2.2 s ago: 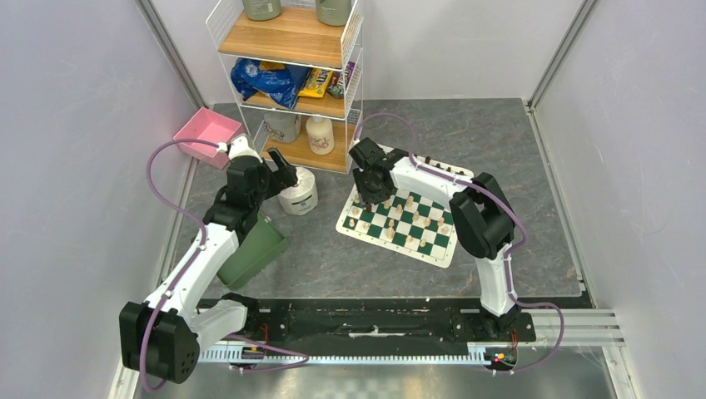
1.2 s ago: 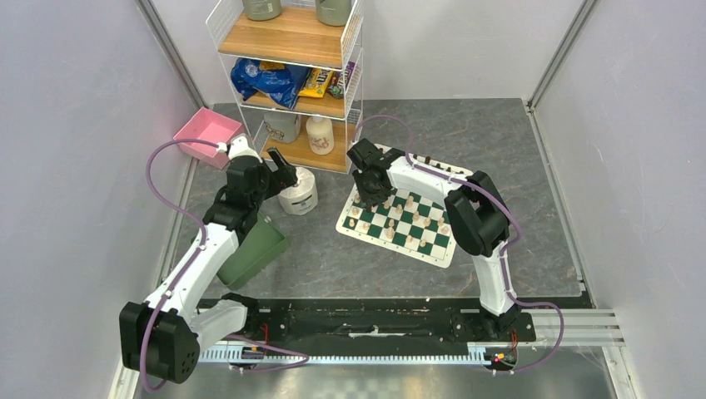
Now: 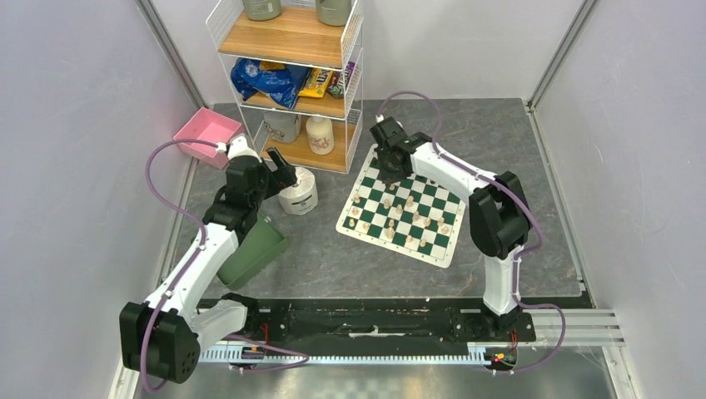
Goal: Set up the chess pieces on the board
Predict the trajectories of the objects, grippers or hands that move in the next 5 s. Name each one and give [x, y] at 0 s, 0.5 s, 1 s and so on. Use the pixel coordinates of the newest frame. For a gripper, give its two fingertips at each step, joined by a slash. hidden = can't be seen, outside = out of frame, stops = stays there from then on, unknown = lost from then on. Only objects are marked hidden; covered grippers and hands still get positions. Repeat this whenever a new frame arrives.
robot's right gripper: [388, 180]/[391, 180] [397, 154]/[400, 154] [391, 149]/[394, 148] [392, 150]/[395, 150] [392, 153]/[395, 153] [391, 152]/[394, 152] [390, 154]/[395, 153] [387, 151]/[396, 151] [387, 146]/[400, 145] [398, 132]/[427, 134] [416, 175]/[444, 181]

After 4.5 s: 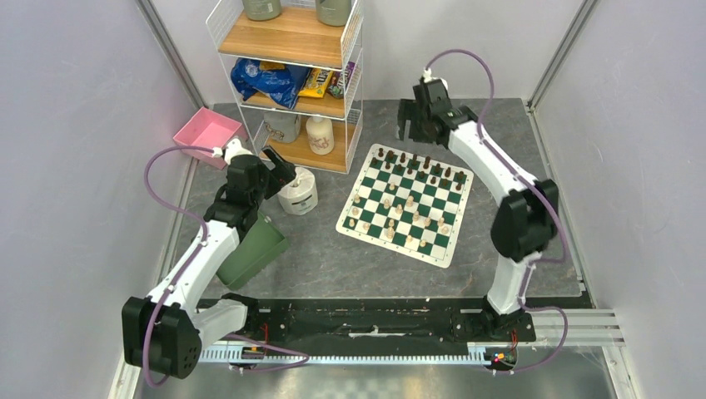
robot's left gripper: [269, 182]/[292, 165] [265, 184]/[288, 166] [265, 190]/[288, 172] [265, 187]/[288, 169] [261, 185]/[284, 168] [255, 186]/[279, 168] stops
robot's right gripper: [401, 134]/[430, 137] [417, 181]/[445, 188] [421, 209]/[446, 214] [410, 234]/[428, 235] [387, 214]/[400, 213] [359, 214]/[370, 212] [361, 220]/[368, 217] [363, 224]/[370, 222] [364, 223]/[368, 222] [366, 221]/[367, 221] [367, 212]/[368, 212]

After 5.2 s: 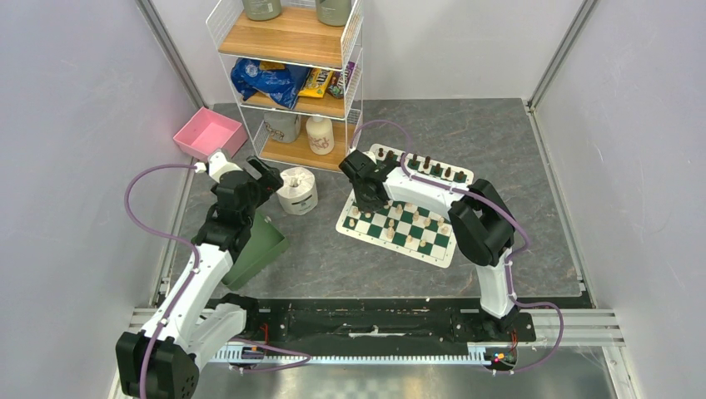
light wooden pawn: [352, 223] [352, 223] [352, 223] [352, 223] [352, 223] [352, 223] [352, 223] [352, 223] [358, 223] [368, 223] [377, 219]
robot's right gripper: [368, 210]/[369, 210] [366, 211]/[367, 211] [365, 211]/[369, 211] [360, 208]/[371, 205] [346, 213]/[357, 210] [348, 218]/[355, 216] [348, 219]/[354, 217] [350, 220]/[353, 219] [354, 220]/[356, 219] [369, 220]/[371, 219] [377, 217]/[380, 217]

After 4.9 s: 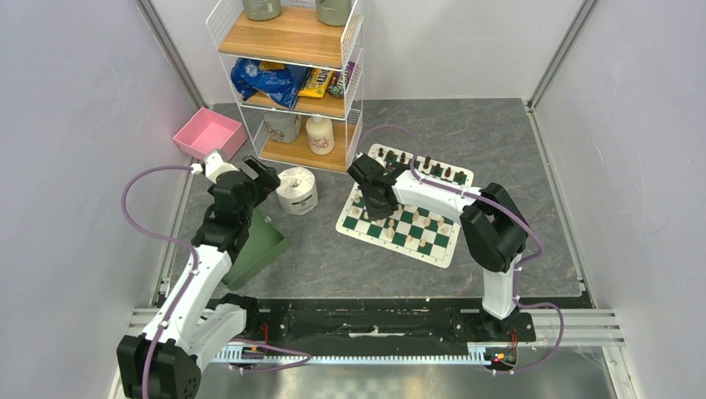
robot's right gripper: [377, 218]/[379, 217] [379, 217]/[381, 216] [379, 217]/[381, 216] [374, 217]/[384, 214] [389, 204]/[405, 202] [440, 212]/[454, 215] [442, 223]/[453, 226] [442, 227]/[449, 229] [445, 228]/[449, 229] [434, 226]/[436, 227] [411, 222]/[413, 222]

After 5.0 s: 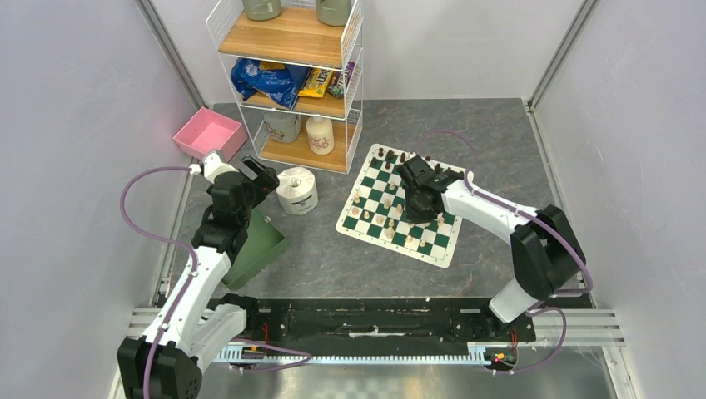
robot's right gripper: [411, 222]/[413, 222] [404, 225]/[406, 225] [402, 225]/[406, 224] [400, 218]/[411, 217] [401, 234]/[411, 234] [405, 235]/[412, 235] [408, 235]/[411, 235] [415, 229]/[417, 229] stops

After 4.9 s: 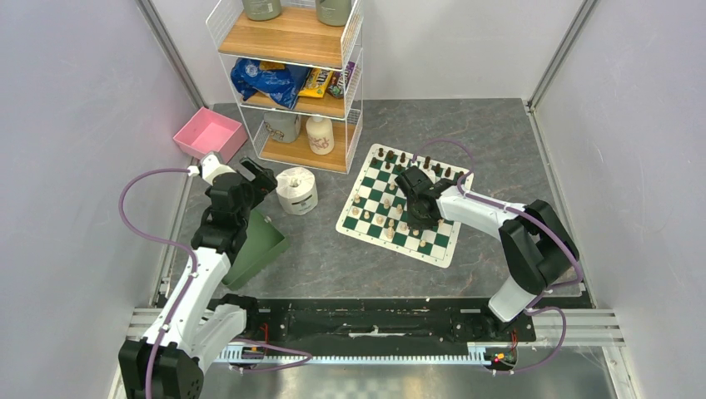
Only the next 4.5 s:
robot's right gripper: [415, 228]/[418, 228] [412, 228]/[423, 228] [417, 232]/[431, 232] [420, 241]/[428, 241] [424, 239]/[427, 239] [430, 234]/[433, 234] [428, 234]/[432, 234] [426, 233]/[436, 234] [428, 212]/[441, 214] [415, 198]/[429, 199]

